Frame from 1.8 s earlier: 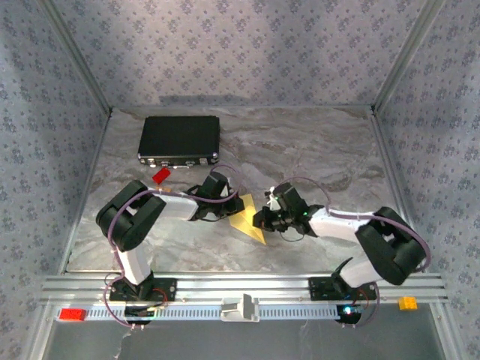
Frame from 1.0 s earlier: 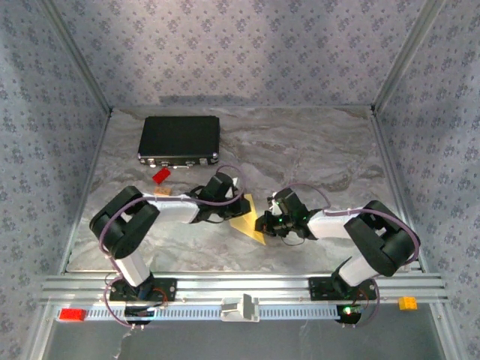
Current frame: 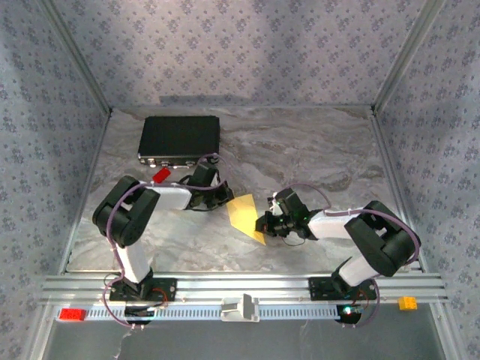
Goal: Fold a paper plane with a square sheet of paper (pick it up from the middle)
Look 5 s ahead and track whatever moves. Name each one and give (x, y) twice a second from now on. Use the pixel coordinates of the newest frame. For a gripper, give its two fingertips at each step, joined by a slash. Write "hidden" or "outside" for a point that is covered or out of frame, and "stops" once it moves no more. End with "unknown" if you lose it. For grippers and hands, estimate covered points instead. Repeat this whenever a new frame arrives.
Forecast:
robot's left gripper: (233, 198)/(233, 198) (228, 190)/(229, 190) (233, 202)/(234, 202) (221, 204)/(223, 203) (217, 203)/(219, 202) (224, 205)/(227, 205) (239, 198)/(241, 198) (244, 202)/(245, 202) stops
robot's right gripper: (256, 228)/(256, 228) (256, 229)/(256, 229) (258, 219)/(259, 220) (270, 224)/(272, 224) (277, 226)/(280, 227) (277, 222)/(281, 224) (264, 226)/(268, 228) (265, 230)/(271, 234) (264, 236)/(272, 240) (262, 238)/(269, 243) (263, 242)/(269, 246)

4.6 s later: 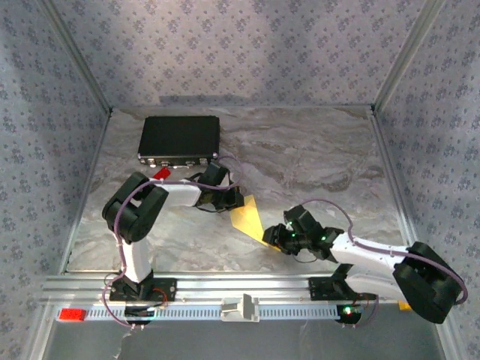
folded yellow paper: (247, 218) (247, 217) (247, 216) (247, 216) (248, 216) (248, 216) (257, 215) (267, 210) (277, 204) (276, 193) (273, 185)
robot's left gripper: (243, 205)/(244, 205) (244, 205)/(245, 205) (245, 205)/(245, 205) (245, 205)/(245, 205) (245, 205)/(245, 205) (244, 205)/(246, 204) (248, 198)/(252, 197) (244, 200)/(248, 199) (236, 194)/(241, 193) (217, 192)/(222, 190) (196, 198)/(207, 193)
robot's right gripper: (263, 239)/(270, 243) (263, 242)/(269, 246) (261, 230)/(267, 235) (261, 230)/(266, 234) (261, 231)/(264, 233) (263, 232)/(263, 232) (270, 231)/(270, 231) (281, 230)/(281, 230) (285, 220)/(285, 220) (285, 211)/(285, 211) (282, 205)/(283, 205)

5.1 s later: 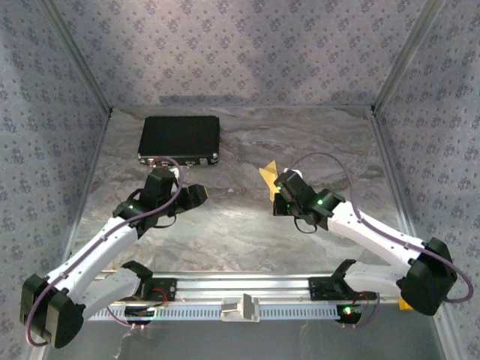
folded yellow paper: (273, 183) (271, 182) (269, 189) (259, 193) (256, 197) (255, 201) (250, 208) (244, 214) stops
robot's left gripper: (192, 199)/(205, 194) (179, 202)/(196, 194) (173, 201)/(191, 193) (173, 202)/(191, 193) (184, 205)/(199, 197) (187, 204)/(202, 197) (189, 210)/(202, 202) (199, 209)/(205, 205) (235, 207)/(236, 207) (238, 210)/(238, 210) (236, 212)/(237, 212)
robot's right gripper: (281, 202)/(281, 202) (277, 196)/(277, 196) (274, 205)/(274, 205) (255, 217)/(261, 214) (260, 202)/(264, 202) (258, 208)/(260, 209) (246, 214)/(248, 216) (243, 203)/(246, 206) (261, 202)/(263, 204) (257, 206)/(260, 209) (256, 210)/(262, 214)

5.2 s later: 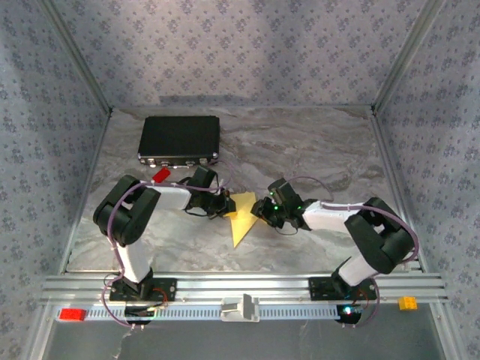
folded yellow paper: (244, 215) (244, 215) (246, 215) (249, 215) (249, 215) (248, 215) (248, 215) (251, 213) (256, 210) stops
robot's left gripper: (237, 212)/(237, 212) (237, 212)/(237, 212) (236, 212)/(236, 212) (240, 205)/(243, 204) (243, 215)/(243, 215) (241, 219)/(241, 219) (241, 218)/(241, 218) (239, 213)/(242, 212) (243, 218)/(252, 221) (246, 229)/(256, 236) (241, 225)/(250, 232)
robot's right gripper: (253, 212)/(260, 216) (249, 207)/(254, 211) (251, 208)/(253, 210) (258, 210)/(258, 210) (259, 210)/(260, 211) (255, 209)/(258, 211) (254, 206)/(256, 209) (257, 208)/(257, 208) (264, 204)/(264, 204) stops

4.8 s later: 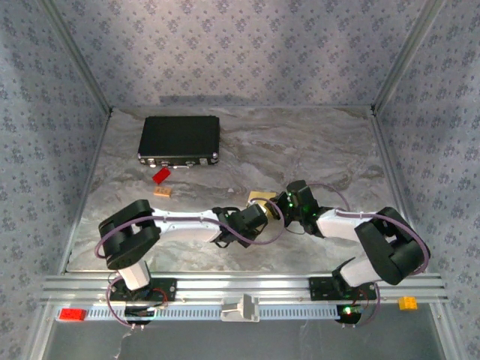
robot's left gripper: (241, 226)/(251, 233) (243, 225)/(251, 232) (243, 225)/(251, 232) (245, 227)/(251, 232) (246, 227)/(249, 230) (247, 228)/(248, 229) (248, 228)/(248, 228) stops
robot's right gripper: (266, 205)/(266, 206) (266, 205)/(266, 205) (266, 205)/(266, 205) (267, 205)/(267, 205) (267, 205)/(267, 205) (267, 205)/(267, 205) (271, 202)/(275, 209) (285, 200)/(290, 208) (281, 203)/(285, 209) (267, 206)/(271, 208) (255, 204)/(256, 205)

